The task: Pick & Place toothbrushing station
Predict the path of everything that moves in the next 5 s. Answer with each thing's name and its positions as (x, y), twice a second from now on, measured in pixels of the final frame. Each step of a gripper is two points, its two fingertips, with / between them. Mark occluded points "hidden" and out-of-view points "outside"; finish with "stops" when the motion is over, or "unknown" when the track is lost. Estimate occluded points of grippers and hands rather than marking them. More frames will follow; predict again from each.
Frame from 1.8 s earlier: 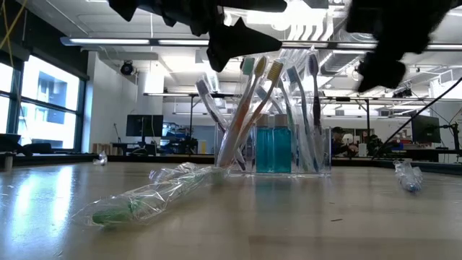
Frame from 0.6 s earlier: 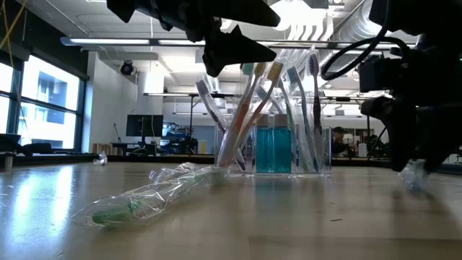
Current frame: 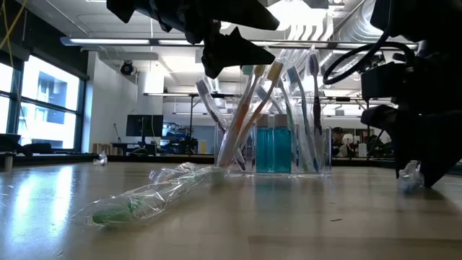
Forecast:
wrapped blue toothbrush: (410, 178) (396, 179) (417, 150) (384, 107) (351, 65) (325, 29) (296, 25) (296, 27) (301, 25) (305, 24) hidden
robot's left gripper: (272, 59)/(276, 27) (270, 63)/(274, 31) (269, 64)/(274, 31) (269, 58)/(276, 11) (276, 42)/outside (277, 40)/outside (279, 36)/outside (292, 50)/outside (293, 37)/(293, 29) (289, 42)/(290, 34) (299, 34)/(301, 28)
robot's right gripper: (419, 189)/(400, 184) (412, 199)/(409, 198) (433, 166)/(431, 165) (384, 32)/(382, 32) (344, 45)/(343, 44) (325, 33)/(324, 33) (299, 35)/(299, 34) (300, 35)/(299, 34) (300, 29)/(296, 25) outside outside

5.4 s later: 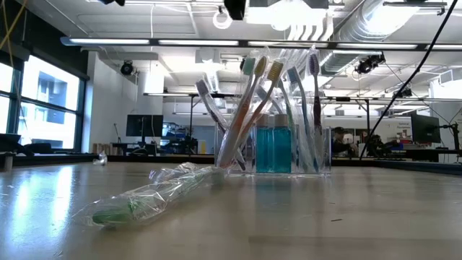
wrapped blue toothbrush: hidden hidden hidden hidden hidden (317, 11) (337, 37) (336, 56) (321, 73) (316, 94) (314, 102)
robot's left gripper: outside outside outside outside outside (293, 11)/outside (286, 28)/(299, 4) (273, 35)/(286, 12) (268, 45)/(280, 24) (267, 46)/(280, 26) (267, 48)/(279, 28)
robot's right gripper: outside outside outside outside outside outside outside (336, 36)/(336, 36) (318, 51)/(318, 51) (312, 72)/(312, 72) (309, 82)/(310, 82)

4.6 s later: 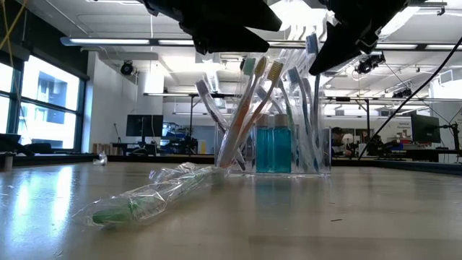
wrapped blue toothbrush: (315, 97) (313, 103) (311, 115) (313, 115) stops
wrapped orange toothbrush: (173, 173) (173, 173) (173, 173) (173, 173) (173, 173) (173, 173) (172, 174) (172, 175) (154, 174) (107, 159) (128, 87)
robot's left gripper: (267, 46)/(280, 26) (266, 49)/(278, 30) (265, 51)/(277, 32) (264, 54)/(275, 36) (258, 60)/(269, 40) (197, 93)/(204, 69) (169, 140)/(193, 127) (156, 183)/(183, 180) (138, 192)/(144, 193) (122, 179)/(123, 179) (152, 90)/(152, 90)
robot's right gripper: (311, 74)/(311, 74) (309, 83)/(309, 84) (305, 100)/(306, 101) (306, 103)/(310, 105) (306, 101)/(313, 105) (337, 73)/(339, 83) (365, 41)/(360, 57) (364, 41)/(359, 57) (364, 41)/(359, 56) (372, 39)/(365, 55) (370, 47)/(364, 61)

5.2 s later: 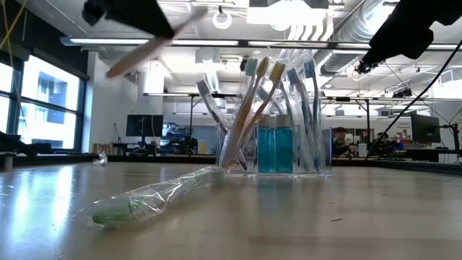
wrapped orange toothbrush: (155, 44) (157, 44) (206, 40) (242, 38) (226, 43) (230, 50) (237, 80) (234, 108) (233, 113) stops
robot's left gripper: (171, 37)/(172, 37) (165, 34)/(165, 34) outside (253, 28)/(253, 28) (230, 38)/(230, 37) (232, 37)/(232, 36) (240, 69)/(241, 69) (237, 99)/(238, 99) (235, 114)/(235, 114) (234, 117)/(236, 113) (233, 117)/(237, 107)
robot's right gripper: (370, 47)/(364, 61) (363, 46)/(359, 59) (363, 45)/(359, 58) (368, 43)/(363, 56) (361, 41)/(358, 53) stops

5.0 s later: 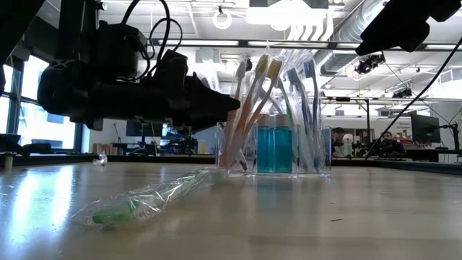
robot's left gripper: (233, 117)/(237, 107) (234, 94)/(239, 84) (217, 79)/(222, 70) (158, 95)/(171, 88) (133, 117)/(149, 115) (111, 107)/(131, 107) (107, 136)/(128, 140) (92, 135)/(113, 141) (88, 152)/(109, 156) (98, 161)/(119, 162) (103, 161)/(114, 162)
robot's right gripper: (361, 39)/(357, 52) (362, 39)/(357, 52) (362, 41)/(358, 53) (362, 41)/(358, 53) (362, 41)/(358, 54) (365, 57)/(360, 68) (365, 57)/(360, 68) (370, 72)/(364, 81) stops

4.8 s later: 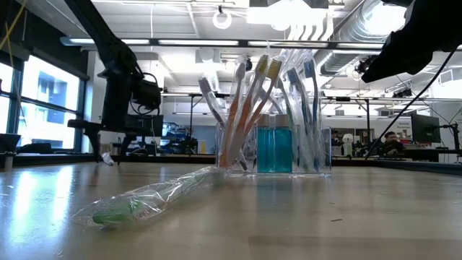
wrapped pale toothbrush: (107, 159) (113, 158) (118, 159) hidden hidden hidden hidden hidden hidden hidden hidden
robot's left gripper: (98, 161)/(117, 162) (108, 160)/(109, 160) (111, 158)/(111, 158) (126, 114)/(126, 114) outside outside outside outside outside outside outside
robot's right gripper: (369, 70)/(363, 79) (369, 70)/(363, 79) (369, 69)/(363, 79) (368, 68)/(363, 78) (360, 41)/(352, 56) outside outside outside outside outside outside

